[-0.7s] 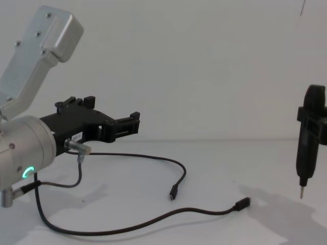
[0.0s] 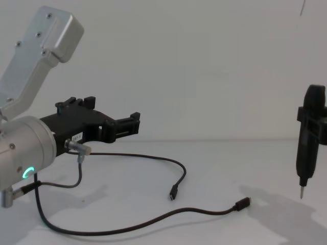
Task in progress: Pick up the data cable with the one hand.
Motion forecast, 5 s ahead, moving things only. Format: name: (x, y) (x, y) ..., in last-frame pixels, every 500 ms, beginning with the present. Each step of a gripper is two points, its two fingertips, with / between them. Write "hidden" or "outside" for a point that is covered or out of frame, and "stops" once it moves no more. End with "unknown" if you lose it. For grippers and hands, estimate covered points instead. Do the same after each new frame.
black voltage tester pen: (309, 138) (309, 138) (309, 138) (309, 138) (309, 138) (309, 138) (309, 138) (309, 138) (309, 138) (309, 128) (308, 111)
left gripper: (136, 118)/(90, 102) (136, 118)/(91, 102) (136, 118)/(91, 102) (144, 126)/(102, 106) (155, 135)/(116, 111) (174, 167)/(140, 138) (182, 193)/(150, 164) (188, 209)/(156, 181) (189, 217)/(163, 193) (185, 216)/(167, 197) (180, 211)/(168, 198)
right gripper: (313, 121)/(302, 114) (313, 121)/(302, 114) (313, 121)/(302, 114) (313, 121)/(302, 114) (313, 121)/(302, 114) (313, 121)/(302, 114) (313, 121)/(302, 114) (313, 121)/(302, 114) (313, 121)/(302, 114) (312, 111)/(302, 104) (311, 93)/(301, 87)

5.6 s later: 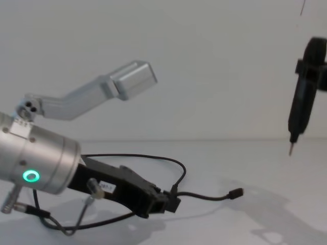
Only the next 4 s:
black data cable: (126, 194) (127, 182) (128, 173) (128, 170) stops
black voltage tester pen: (307, 91) (301, 78) (293, 68) (280, 73) (270, 77) (268, 81) (270, 83) (269, 86) (268, 90)
left gripper: (175, 205)/(171, 199) (167, 184)/(163, 177) (161, 166)/(157, 160) (160, 163)/(156, 156) stops
right gripper: (310, 72)/(300, 67) (305, 55)/(296, 52) (298, 43)/(290, 41) (284, 46)/(277, 45) (273, 50)/(267, 50) (271, 55)/(265, 54) (272, 57)/(266, 56) (271, 60)/(265, 59) (270, 64)/(264, 63)

